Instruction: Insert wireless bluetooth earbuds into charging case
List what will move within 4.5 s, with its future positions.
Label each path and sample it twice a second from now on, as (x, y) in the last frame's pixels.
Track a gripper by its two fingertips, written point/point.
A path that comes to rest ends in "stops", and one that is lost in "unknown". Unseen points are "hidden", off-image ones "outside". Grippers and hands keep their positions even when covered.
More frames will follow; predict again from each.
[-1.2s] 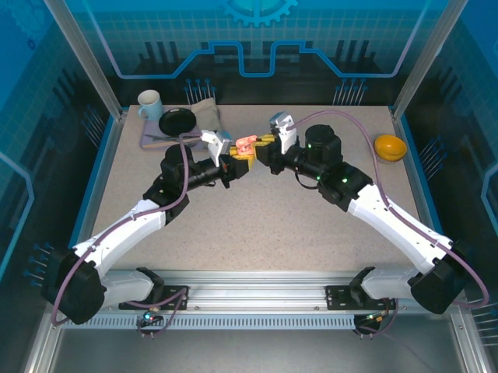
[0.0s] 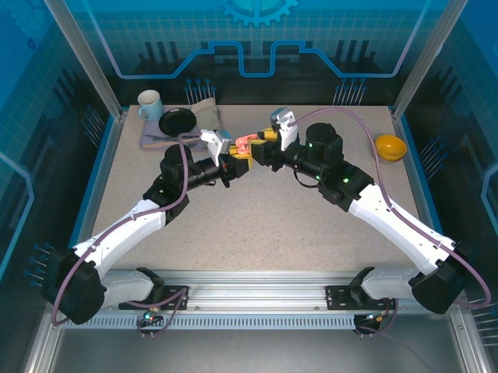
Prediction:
pink earbud charging case: (247, 145) (248, 146) (249, 149) (257, 163) (261, 164) (256, 158) (253, 162) (255, 177) (256, 182) (256, 183)
robot's left gripper: (250, 149)/(253, 153) (250, 149)/(253, 153) (251, 152)/(255, 157) (259, 167)/(261, 171) (263, 167)/(265, 172) (258, 160)/(260, 164) (252, 164)/(256, 166) (257, 178)/(261, 178) (247, 184)/(267, 180) (200, 153)/(225, 152)
robot's right gripper: (253, 136)/(262, 130) (253, 135)/(267, 128) (274, 111)/(289, 110) (257, 114)/(271, 117) (256, 140)/(269, 142) (265, 151)/(279, 152) (292, 164)/(306, 170) (309, 170)/(324, 177) (318, 165)/(339, 177) (340, 157)/(368, 170)

